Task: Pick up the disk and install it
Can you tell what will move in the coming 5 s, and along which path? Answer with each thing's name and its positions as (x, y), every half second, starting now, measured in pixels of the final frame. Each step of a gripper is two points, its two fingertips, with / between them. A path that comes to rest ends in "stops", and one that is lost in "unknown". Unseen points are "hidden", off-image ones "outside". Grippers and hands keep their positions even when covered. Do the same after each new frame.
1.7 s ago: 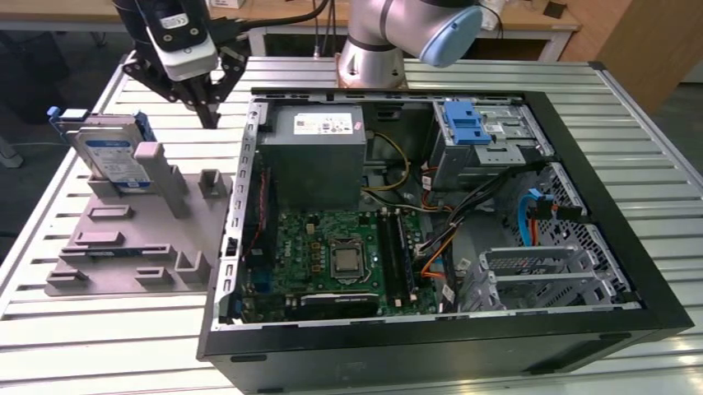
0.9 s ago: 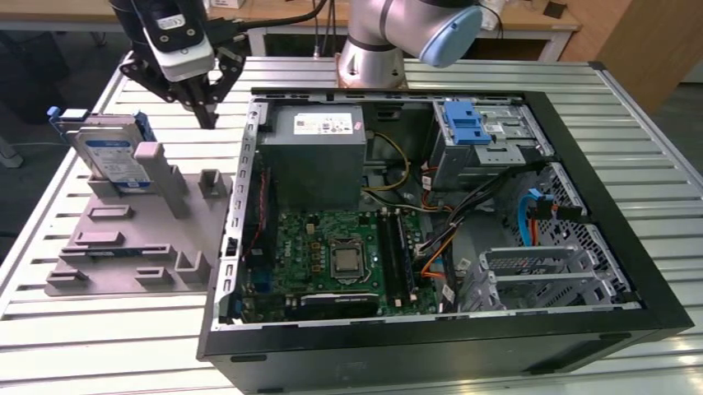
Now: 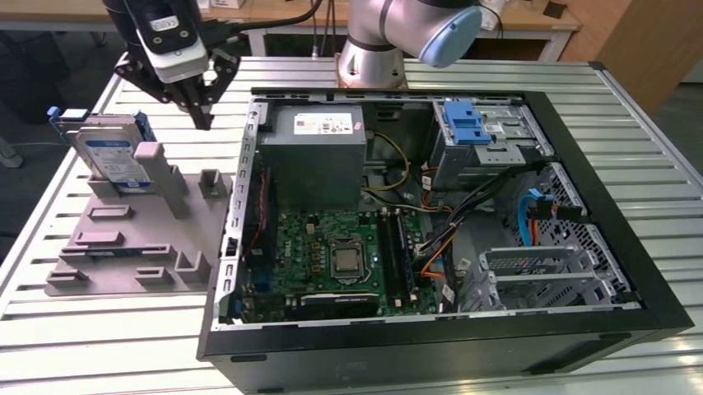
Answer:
gripper: (209, 125)/(208, 125) (207, 125)/(207, 125) (205, 126)/(205, 126) (204, 126)/(203, 126) (202, 126)/(202, 126) (200, 127)/(200, 127) (198, 127)/(198, 127) (194, 126)/(194, 126) (186, 124)/(186, 124) (177, 122)/(176, 122) (170, 120)/(170, 120)

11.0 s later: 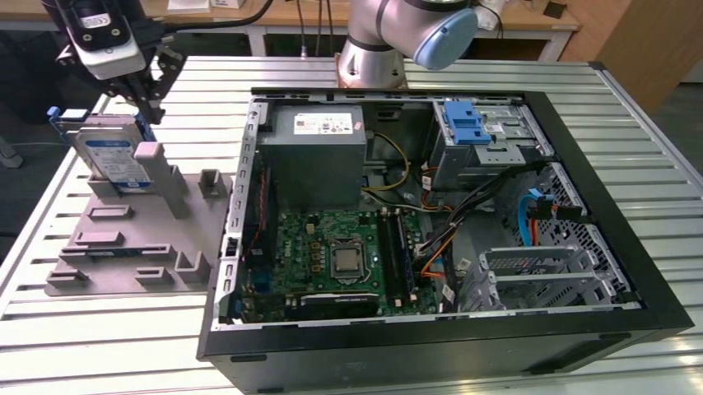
gripper: (159, 119)/(159, 119) (158, 119)/(158, 119) (157, 119)/(157, 119) (155, 119)/(154, 119) (153, 119)/(153, 119) (151, 119)/(151, 119) (152, 117)/(151, 117) (152, 113)/(151, 113) (145, 112)/(145, 112) (141, 112)/(141, 112) (139, 112)/(139, 112)

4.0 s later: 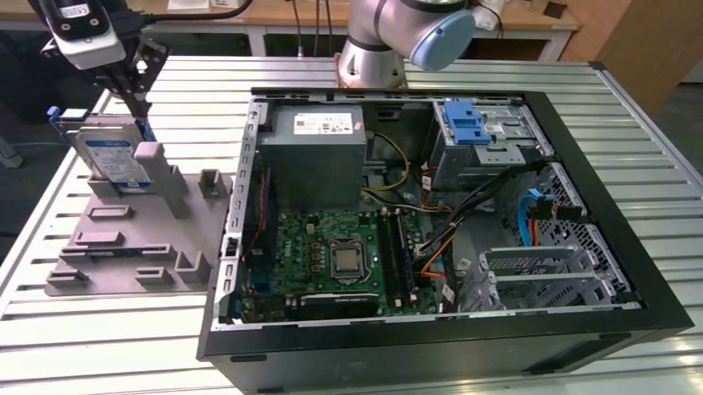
gripper: (145, 112)/(145, 112) (141, 112)/(141, 112) (139, 112)/(139, 112) (137, 112)/(137, 112) (136, 112)/(135, 112) (134, 112)/(134, 112) (132, 112)/(132, 112) (131, 112)/(130, 112) (129, 112)/(129, 112) (127, 112)/(127, 112) (121, 112)/(121, 112)

